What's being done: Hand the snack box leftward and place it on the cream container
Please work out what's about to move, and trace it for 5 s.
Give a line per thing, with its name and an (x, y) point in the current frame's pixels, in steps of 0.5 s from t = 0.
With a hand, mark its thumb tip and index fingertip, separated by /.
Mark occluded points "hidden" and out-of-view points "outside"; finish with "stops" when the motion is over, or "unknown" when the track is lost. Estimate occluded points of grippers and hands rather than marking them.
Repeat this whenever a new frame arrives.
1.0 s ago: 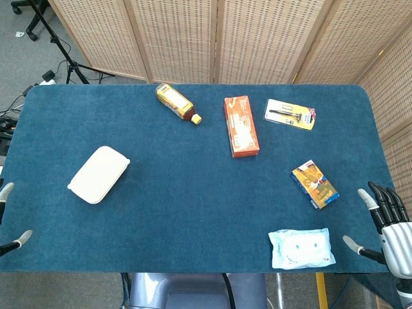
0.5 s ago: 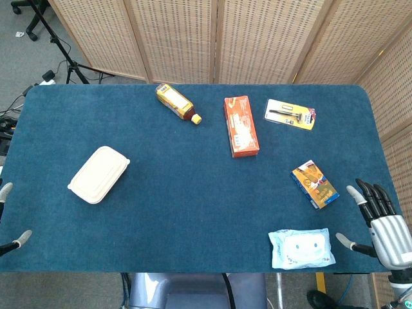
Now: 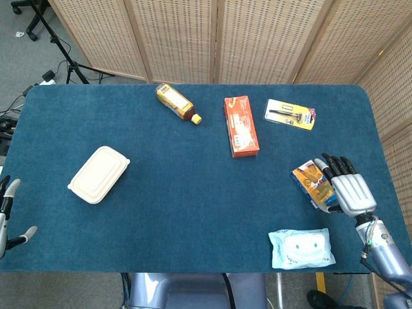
yellow and blue snack box: (315, 184) (315, 184) (316, 183) (317, 178) (287, 172) (239, 176) (218, 189) stops
left robot hand: (36, 227)/(19, 180) (37, 226)/(20, 179) (36, 226)/(19, 178) (38, 226)/(22, 179) (36, 226)/(19, 179) (33, 225)/(14, 178) (37, 225)/(20, 177) (82, 222)/(82, 174) (148, 217)/(162, 174) (190, 211)/(209, 171) (208, 204)/(221, 172)
right robot hand: (318, 205)/(315, 160) (303, 196)/(305, 156) (307, 195)/(312, 156) (308, 190)/(313, 154) (280, 184)/(278, 147) (236, 191)/(221, 152) (231, 203)/(212, 164) (291, 199)/(286, 152) (334, 216)/(347, 167) (353, 221)/(373, 172) (355, 219)/(376, 170)

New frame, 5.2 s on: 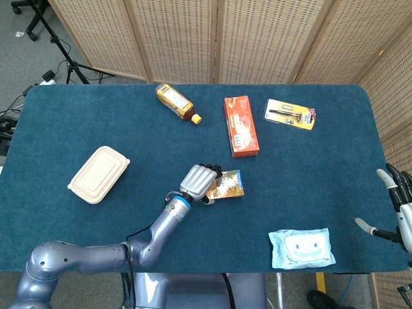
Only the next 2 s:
yellow and blue snack box: (220, 185) (163, 170) (91, 161) (89, 169) (97, 172)
left robot hand: (213, 201)/(221, 174) (159, 187)/(161, 168) (91, 179)/(88, 161) (91, 186)/(89, 170) (91, 188)/(82, 155)
right robot hand: (356, 219)/(377, 170) (353, 221)/(374, 173) (349, 224)/(367, 175) stops

